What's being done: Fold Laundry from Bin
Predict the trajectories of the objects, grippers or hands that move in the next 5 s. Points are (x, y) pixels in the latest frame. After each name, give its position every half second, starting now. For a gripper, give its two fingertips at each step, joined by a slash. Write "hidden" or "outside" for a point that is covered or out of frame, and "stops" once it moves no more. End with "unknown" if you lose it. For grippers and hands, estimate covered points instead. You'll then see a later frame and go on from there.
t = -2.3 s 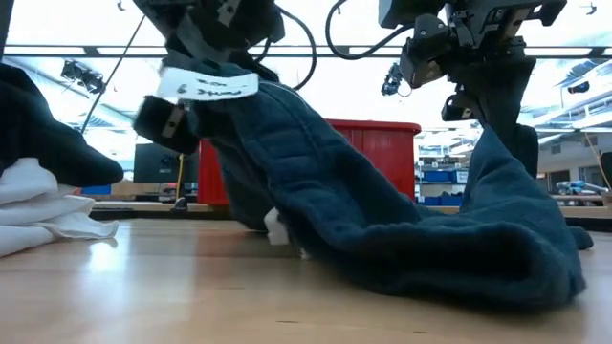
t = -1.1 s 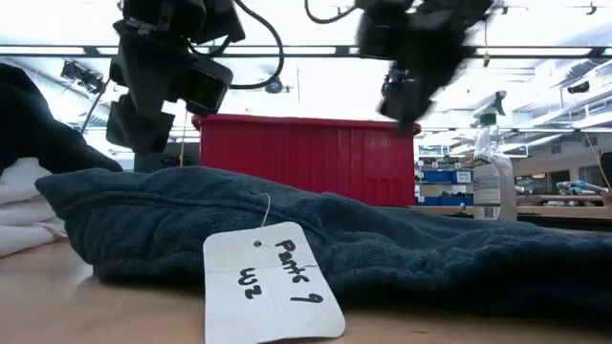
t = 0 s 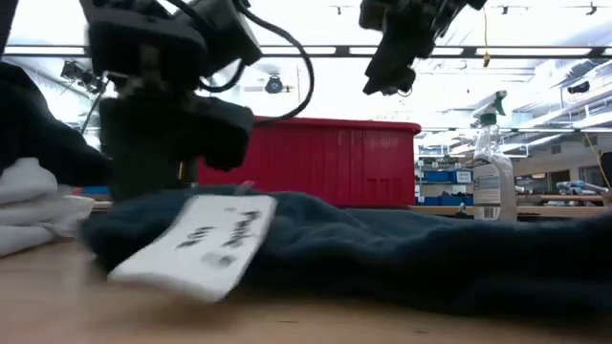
dark blue pants: (368, 250) (403, 242) (430, 235) (431, 235) (432, 234) (431, 234) (427, 234) (414, 230) (406, 227) stops
robot's left gripper: (139, 256)/(137, 228) (279, 220)/(286, 213) (212, 195)/(210, 183) (246, 149)/(239, 118) (251, 229)/(260, 221) (250, 190)/(254, 179) (297, 208)/(304, 194) (271, 214)/(269, 217) (280, 111)/(274, 101) (276, 182)/(246, 190) (266, 232)/(246, 241)
robot's right gripper: (369, 77)/(366, 94) (384, 59)/(384, 78) (391, 107)/(390, 121) (373, 188)/(373, 192) (379, 213)/(381, 214) (378, 175)/(386, 182) (374, 156)/(382, 164) (393, 135)/(404, 146) (481, 182)/(484, 193) (480, 185)/(485, 197) (478, 166)/(483, 183)

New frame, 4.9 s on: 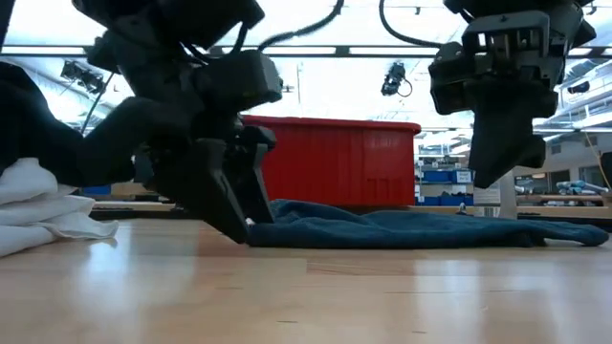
dark blue pants: (406, 227) (390, 228) (342, 206) (342, 209) (342, 210) (342, 210) (342, 210) (413, 180) (406, 119) (370, 100) (364, 123)
robot's left gripper: (272, 225)/(247, 239) (230, 223)/(229, 223) (217, 154)/(217, 154) (216, 168)/(216, 168) (213, 172)/(213, 172) (213, 173)/(213, 173) (214, 173)/(215, 173) (215, 132)/(215, 132) outside (277, 24)/(277, 24) (269, 52)/(269, 52)
robot's right gripper: (474, 169)/(480, 186) (497, 125)/(486, 145) (517, 164)/(492, 168) (521, 222)/(486, 211) (521, 228)/(492, 218) (513, 228)/(486, 218) (512, 250)/(491, 240) (586, 125)/(577, 129) outside (481, 29)/(481, 29) (448, 54)/(448, 54)

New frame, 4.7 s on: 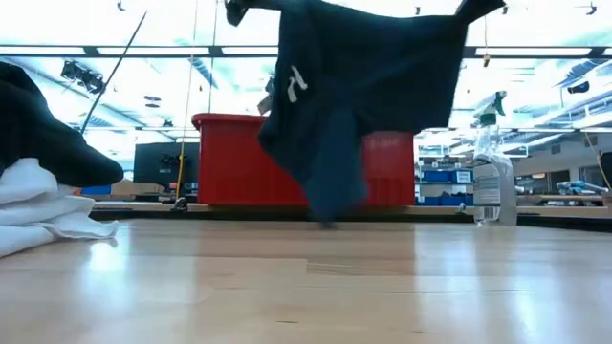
dark blue pants: (356, 93) (369, 144) (365, 175) (349, 192) (336, 202) (328, 202) (323, 202) (328, 203) (338, 205) (348, 204) (364, 208)
robot's left gripper: (288, 8)/(288, 8) (235, 72)/(235, 72) (186, 112)/(185, 112) (227, 131)/(227, 131) (228, 143)/(229, 142) (233, 141)/(233, 141) (232, 142)/(233, 141) (241, 151)/(241, 151) (262, 151)/(263, 151) (275, 143)/(275, 143) (299, 139)/(300, 141)
robot's right gripper: (449, 33)/(448, 33) (487, 77)/(486, 78) (495, 103)/(493, 104) (427, 150)/(427, 150) (403, 183)/(403, 183) (404, 213)/(404, 213) (407, 219)/(412, 220) (390, 178)/(396, 190) (417, 217)/(416, 220) (446, 242)/(441, 244) (449, 237)/(443, 241)

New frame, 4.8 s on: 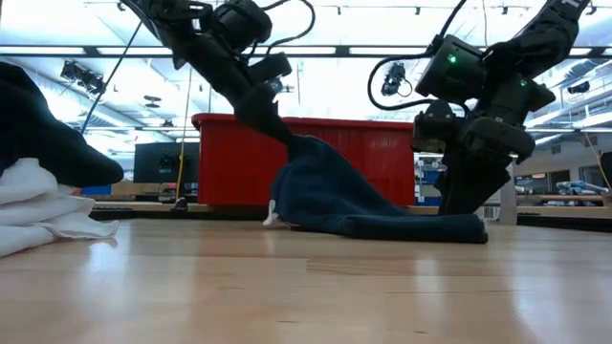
dark blue pants: (357, 203) (375, 216) (408, 224) (426, 226) (426, 227) (408, 218) (396, 212) (401, 216) (406, 221) (412, 224) (420, 225)
robot's left gripper: (295, 143)/(295, 143) (285, 129)/(292, 130) (268, 146)/(266, 136) (296, 165)/(298, 151) (302, 200)/(308, 189) (274, 156)/(278, 143) (281, 167)/(287, 158) (269, 174)/(277, 164) (300, 170)/(305, 160) (327, 209)/(330, 197) (300, 211)/(300, 191)
robot's right gripper: (457, 243)/(450, 247) (451, 237)/(444, 241) (551, 209)/(526, 229) (380, 159)/(388, 175) (349, 200)/(361, 216) (337, 179)/(336, 180) (348, 168)/(347, 169) (331, 202)/(329, 204) (349, 162)/(347, 169) (395, 187)/(390, 199) (436, 239)/(433, 245)

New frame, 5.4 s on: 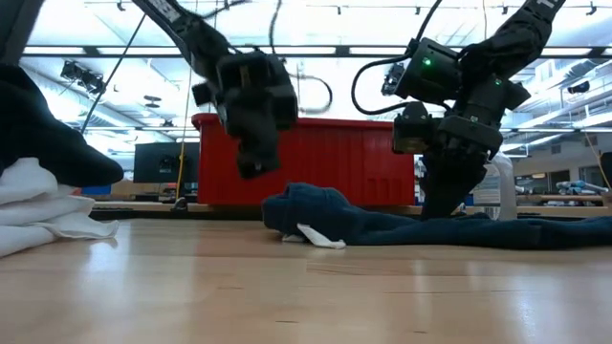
robot's left gripper: (279, 168)/(276, 144) (287, 179)/(289, 165) (285, 205)/(284, 191) (288, 188)/(288, 187) (297, 157)/(297, 157) (285, 196)/(285, 196) (310, 199)/(310, 198) (307, 151)/(308, 141) (328, 203)/(330, 203) (305, 225)/(305, 226) (305, 226)/(304, 226)
robot's right gripper: (434, 239)/(431, 244) (424, 231)/(421, 237) (422, 232)/(420, 237) (423, 232)/(421, 237) (426, 233)/(423, 238) (428, 233)/(425, 238) (428, 233)/(424, 238) (425, 232)/(422, 237) (424, 232)/(420, 237) (431, 234)/(429, 238) (467, 199)/(463, 205)

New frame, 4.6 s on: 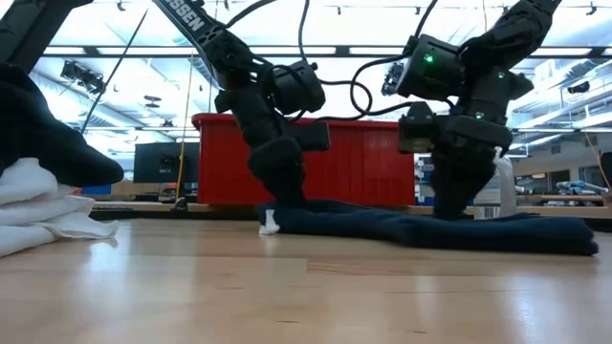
robot's left gripper: (305, 226)/(304, 226) (306, 225)/(305, 225) (306, 226)/(306, 225) (303, 205)/(302, 204) (302, 161)/(304, 153) (284, 193)/(282, 190) (273, 152)/(275, 144) (283, 157)/(286, 137) (259, 154)/(262, 138) (254, 135)/(258, 118) (242, 140)/(247, 125)
robot's right gripper: (445, 234)/(441, 238) (450, 183)/(448, 189) (416, 218)/(420, 222) (449, 180)/(451, 186) (443, 194)/(446, 196) (467, 227)/(470, 228) (497, 192)/(498, 206) (390, 161)/(393, 172) (336, 191)/(349, 213) (324, 204)/(342, 218) (334, 226)/(336, 227)

